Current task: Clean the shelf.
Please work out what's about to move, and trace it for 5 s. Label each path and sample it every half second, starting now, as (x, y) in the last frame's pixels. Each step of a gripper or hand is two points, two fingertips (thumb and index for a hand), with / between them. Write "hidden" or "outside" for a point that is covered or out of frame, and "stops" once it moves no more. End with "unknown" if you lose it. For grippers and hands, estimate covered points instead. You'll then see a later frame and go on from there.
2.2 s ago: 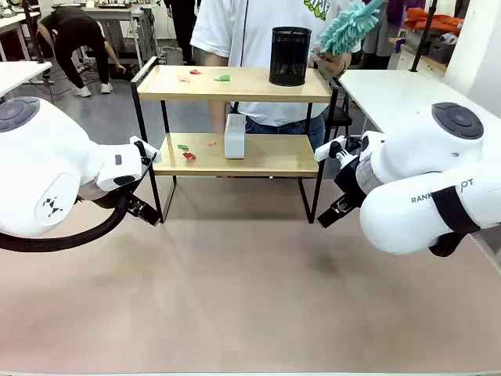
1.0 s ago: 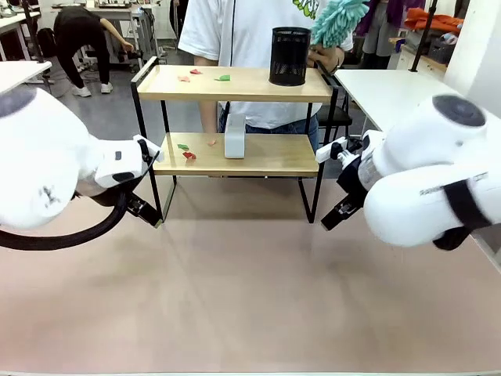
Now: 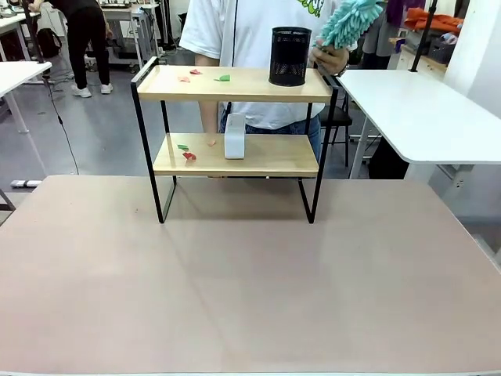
teal microfiber duster: (352, 21) (374, 44) (373, 100) (377, 101) (375, 102) (373, 103) stops
hand on the right: (321, 45)/(312, 51) (332, 63)/(326, 67) (337, 96)/(323, 111) (341, 100)/(325, 112) stops
robot's right gripper: outside outside outside outside (457, 144)/(459, 107) (449, 148)/(453, 107) (418, 124)/(413, 78) (399, 136)/(391, 95) (393, 131)/(386, 90) (386, 124)/(382, 100) (386, 123)/(382, 101)

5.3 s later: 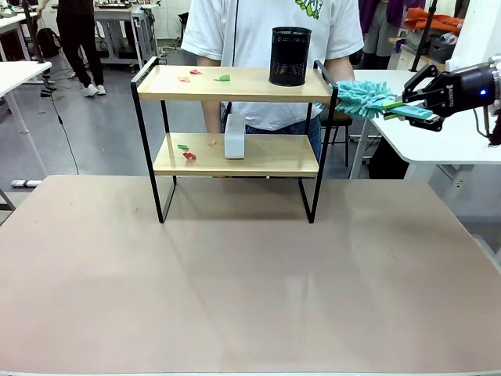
teal microfiber duster: (369, 103) (368, 105) (388, 96) (442, 91) (457, 142) (460, 154) (462, 154) (462, 154) (462, 154) (462, 154) (460, 129)
black mesh pen holder: (290, 56) (290, 56) (290, 56) (290, 56) (290, 56) (290, 56) (290, 56) (290, 56) (278, 31) (266, 6) (258, 3)
hand on the right: (340, 100)/(323, 115) (345, 108)/(318, 119) (379, 117)/(339, 137) outside outside outside outside (287, 5)/(298, 11) (270, 4)/(282, 8) (254, 3)/(266, 5) (246, 1)/(257, 4)
robot's right gripper: (384, 117)/(382, 107) (382, 116)/(381, 111) (393, 118)/(391, 113) (494, 120)/(493, 116) outside outside stops

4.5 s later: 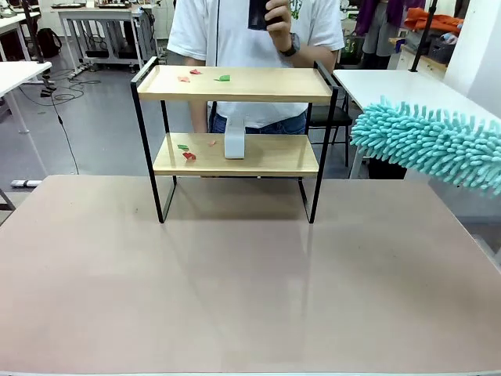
teal microfiber duster: (462, 154) (460, 129) (455, 67) (410, 51) (400, 41) (326, 42) (296, 59) (272, 65) (246, 67) (234, 74) (232, 84)
black mesh pen holder: (266, 6) (258, 3) (254, 2) (260, 0) (278, 0) hidden (282, 0) stops
red paper scrap: (195, 72) (195, 72) (195, 72) (195, 72) (195, 72) (195, 72) (195, 72) (194, 72) (189, 81) (172, 126) (182, 244)
orange paper scrap: (184, 79) (184, 79) (184, 79) (184, 79) (184, 79) (184, 79) (184, 79) (184, 79) (182, 88) (173, 133) (222, 232)
green paper scrap: (223, 78) (223, 78) (223, 78) (223, 78) (223, 78) (223, 78) (223, 78) (220, 78) (205, 88) (189, 137) (210, 229)
hand on the right: (254, 3)/(266, 5) (246, 1)/(257, 4) (243, 0)/(252, 5) (251, 0)/(260, 8) (268, 0)/(279, 7) outside (272, 0)/(283, 5) (271, 0)/(282, 7) (269, 0)/(280, 7) (267, 0)/(277, 3) (266, 0)/(276, 3)
robot's right gripper: outside outside outside (478, 94)/(476, 93) (461, 74)/(458, 73) (363, 69)/(360, 68) (330, 82)/(326, 81) (300, 91)/(295, 90) (279, 92)/(274, 92) (296, 95)/(294, 96) (315, 103)/(315, 103)

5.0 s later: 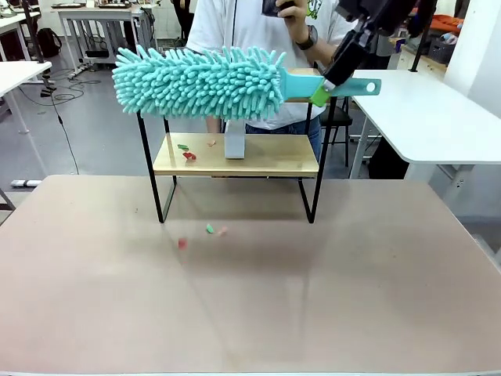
teal microfiber duster: (232, 84) (289, 72) (410, 55) (450, 143) (437, 164) (434, 168) (434, 168) (434, 168) (438, 178) (442, 190) (414, 200)
black mesh pen holder: (279, 1) (279, 1) (279, 1) (280, 1) (287, 32) (289, 44) (290, 51) (290, 56) stops
white tape dispenser: (235, 137) (235, 137) (235, 137) (235, 137) (235, 137) (235, 137) (235, 137) (238, 132) (241, 86) (239, 35) (242, 15)
red paper scrap: (182, 244) (186, 261) stops
orange paper scrap: (222, 232) (233, 235) stops
hand on the right: (266, 0)/(276, 3) (266, 0)/(277, 3) (267, 0)/(278, 2) (268, 0)/(279, 2) (268, 23)/(303, 19) (255, 57)/(289, 62) (237, 95)/(266, 110) (229, 117)/(250, 144) (235, 70)/(244, 90) (235, 21)/(233, 27) (239, 2)/(233, 4)
robot's right gripper: (315, 103)/(315, 103) (334, 100)/(334, 100) (488, 101)/(494, 96) outside (489, 206)/(491, 201) (490, 205)/(492, 200) (490, 205)/(492, 200) (490, 205)/(492, 200) (490, 205)/(492, 200) outside (487, 246)/(488, 243)

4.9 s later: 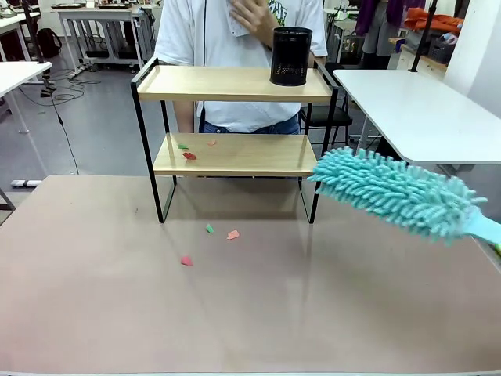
teal microfiber duster: (427, 203) (364, 187) (325, 174) (313, 163) (282, 155) (255, 151) (231, 157) (221, 169) (237, 179) (265, 203) (279, 211)
white tape dispenser: (240, 16) (249, 10) (259, 6) (268, 5) stops
green paper scrap: (183, 147) (183, 147) (183, 147) (183, 147) (183, 147) (184, 147) (185, 146) hidden (160, 219) stops
crumpled red paper scrap: (189, 156) (189, 156) (189, 156) (189, 156) (189, 156) (190, 156) (182, 160) (175, 187) (191, 224) stops
small orange paper scrap: (211, 143) (211, 143) (211, 143) (211, 143) (211, 143) (207, 143) (184, 151) (161, 163) hidden (160, 168) (160, 168)
hand on the right: (237, 2)/(231, 4) (246, 1)/(240, 2) (258, 0)/(251, 0) (269, 0)/(261, 0) (271, 0)/(264, 0) stops
robot's right gripper: outside (390, 206)/(389, 203) (364, 213)/(362, 211) (347, 203)/(344, 201) (299, 185)/(296, 182) (275, 183)/(271, 182) (252, 189)/(249, 187) (253, 208)/(250, 206) (276, 206)/(274, 205) (328, 238)/(327, 236) (350, 237)/(349, 236)

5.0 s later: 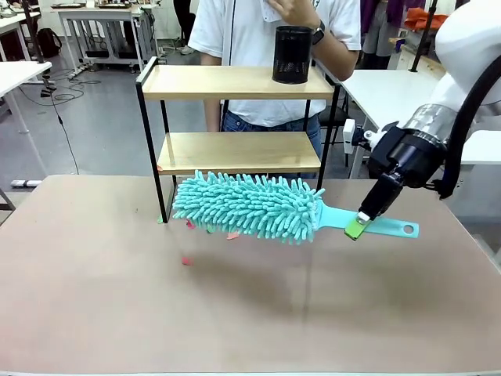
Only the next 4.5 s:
teal microfiber duster: (279, 211) (362, 190) (392, 185) (385, 191) (378, 192) (326, 181) (275, 199) (239, 194) (229, 189) (228, 170)
white tape dispenser: (272, 5) (273, 9) (268, 20) (258, 36) (252, 37) (262, 14) (262, 6) (265, 5) (266, 5) (270, 5)
small orange paper scrap: (160, 168) (160, 168) (160, 168) (160, 168) (160, 168) (160, 168) (160, 168) (160, 168) hidden (171, 219)
hand on the right: (275, 0)/(267, 0) (274, 0)/(266, 3) (269, 11)/(261, 15) (261, 28)/(253, 34) (256, 26)/(248, 32) (261, 0)/(251, 2) (261, 0)/(252, 1) (265, 0)/(257, 0) (266, 0)/(258, 0) (270, 0)/(262, 0)
robot's right gripper: (350, 237)/(349, 236) (423, 221)/(427, 218) (469, 239)/(473, 235) (463, 238)/(467, 234) (455, 239)/(459, 235) (387, 213)/(387, 209) (333, 224)/(331, 221) (294, 217)/(292, 215) (280, 212)/(278, 210) (272, 196)/(270, 194)

